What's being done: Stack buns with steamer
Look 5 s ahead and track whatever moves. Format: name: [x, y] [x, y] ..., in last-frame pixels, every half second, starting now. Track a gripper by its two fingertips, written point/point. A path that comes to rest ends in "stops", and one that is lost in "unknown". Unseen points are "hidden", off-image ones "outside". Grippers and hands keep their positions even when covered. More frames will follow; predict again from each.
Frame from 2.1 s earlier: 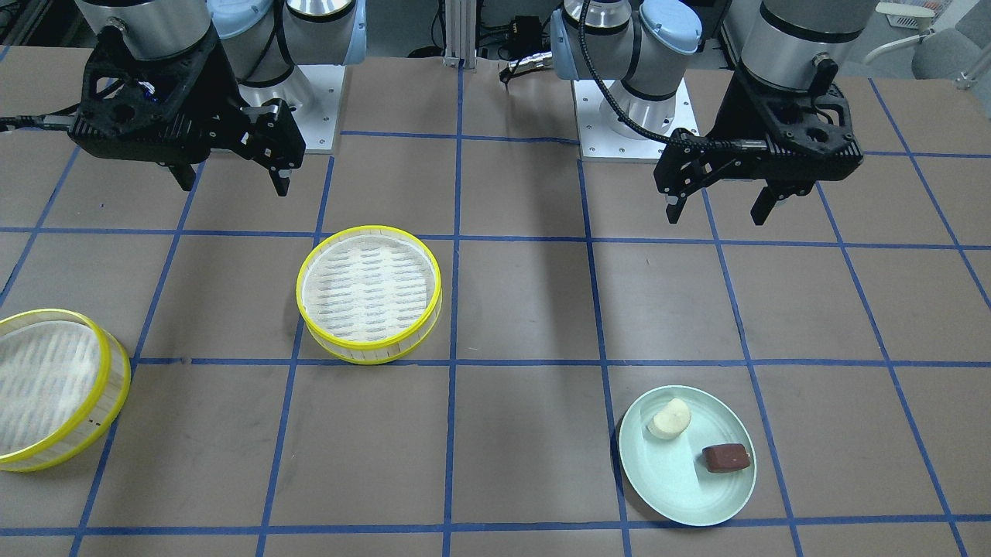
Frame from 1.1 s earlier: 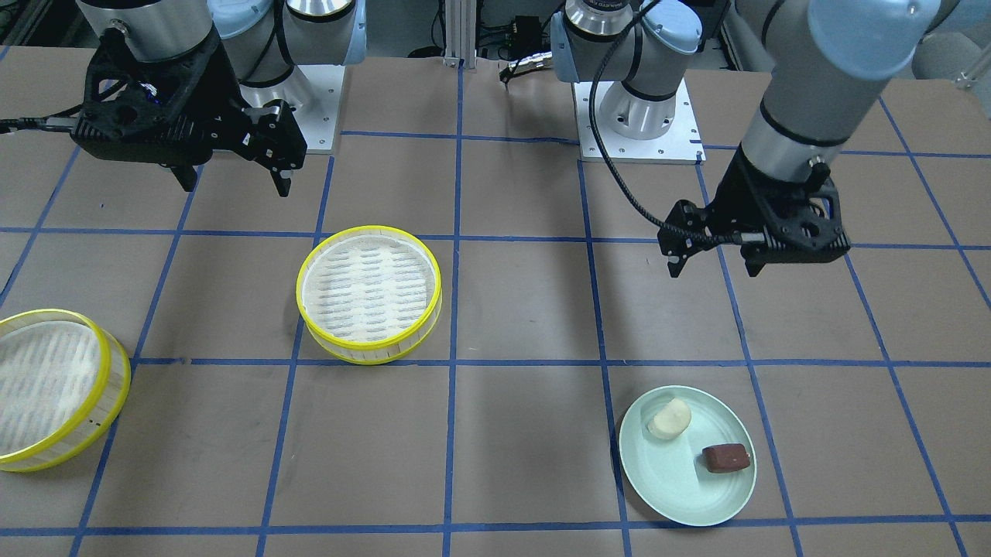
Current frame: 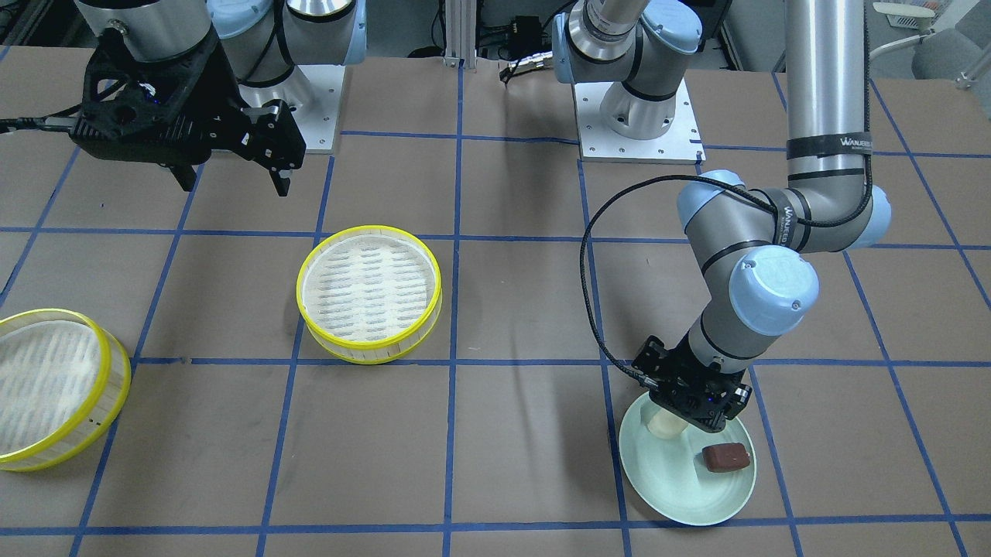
white bun: [669, 419] [668, 424] [668, 428] [649, 422] [549, 365] [448, 308] [408, 290] [404, 291] [404, 291] [404, 291] hidden
yellow-rimmed steamer tray: [48, 388] [48, 388] [48, 388] [48, 387] [51, 380] [53, 372] [58, 351] [100, 319] [177, 286] [247, 262] [293, 264]
robot's left gripper: [697, 411]/[645, 383] [692, 423]/[648, 396] [679, 420]/[665, 411] [665, 420]/[660, 419] [529, 361]/[525, 360] [417, 295]/[413, 294] [412, 276]/[406, 276] [425, 276]/[389, 273] [434, 273]/[379, 272] [521, 327]/[460, 324] [684, 379]/[618, 372]
robot's right gripper: [281, 188]/[196, 184] [268, 195]/[183, 191] [106, 240]/[16, 242] outside outside outside outside outside [68, 303]/[62, 305] [184, 261]/[178, 262] [281, 266]/[275, 266]

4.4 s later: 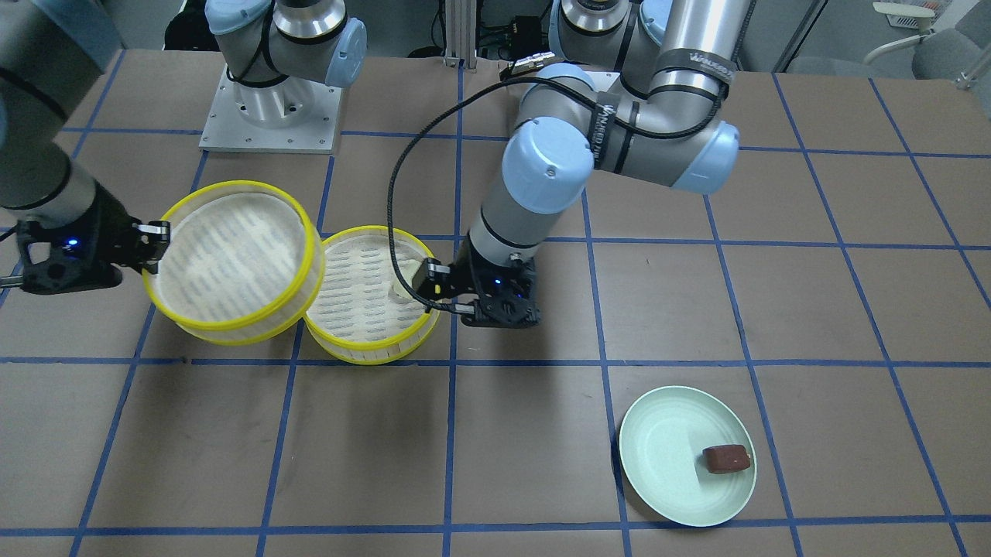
brown bun: [725, 458] [725, 458] [725, 458] [726, 458] [732, 460] [738, 462] [641, 411] [534, 354] [427, 297] [406, 280] [405, 273]
yellow-rimmed steamer tray: [235, 261] [281, 264] [328, 266] [366, 268] stops
robot's left gripper: [482, 307]/[423, 305] [650, 371]/[585, 367] [746, 409]/[680, 395] [756, 447]/[696, 432] [748, 456]/[703, 445] [737, 456]/[729, 454] [697, 427]/[690, 427] [562, 364]/[557, 365] [422, 288]/[417, 289] [397, 257]/[388, 259] [410, 240]/[360, 254]
robot's right gripper: [155, 268]/[149, 269] [267, 263]/[261, 263] [294, 269]/[288, 269] [293, 272]/[287, 273] [296, 275]/[291, 275] [305, 278]/[280, 278] [312, 270]/[243, 271] [287, 207]/[207, 205] [279, 176]/[195, 171] stops

